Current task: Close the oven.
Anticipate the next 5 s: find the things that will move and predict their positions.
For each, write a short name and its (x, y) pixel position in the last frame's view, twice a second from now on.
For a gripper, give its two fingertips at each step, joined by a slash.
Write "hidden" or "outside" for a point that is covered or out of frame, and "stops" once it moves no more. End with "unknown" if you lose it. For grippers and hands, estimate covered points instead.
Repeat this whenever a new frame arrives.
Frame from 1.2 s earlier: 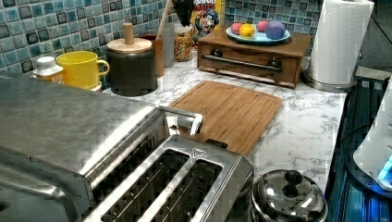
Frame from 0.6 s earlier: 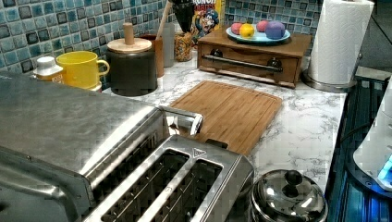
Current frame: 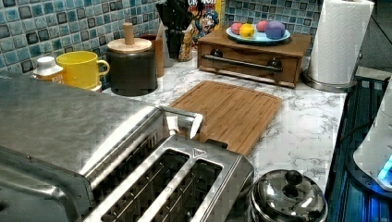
glass oven door with metal handle: (138, 132) (138, 132) (138, 132) (138, 132) (138, 132) (138, 132) (138, 132) (138, 132) (137, 126) (128, 118) (117, 113)
black robot gripper: (172, 59)/(176, 55) (171, 67)/(175, 63) (163, 85)/(168, 79) (158, 100)/(163, 94) (157, 106)/(161, 101) (155, 111)/(160, 105) (157, 113)/(161, 107) (158, 113)/(162, 108) (155, 105)/(160, 100) (140, 93)/(145, 89) (119, 84)/(124, 81)

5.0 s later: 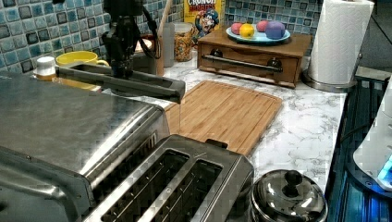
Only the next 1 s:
glass oven door with metal handle: (117, 113) (105, 116) (103, 117)
black robot gripper: (119, 84)/(124, 81) (107, 97)/(112, 94) (115, 76)/(119, 72)

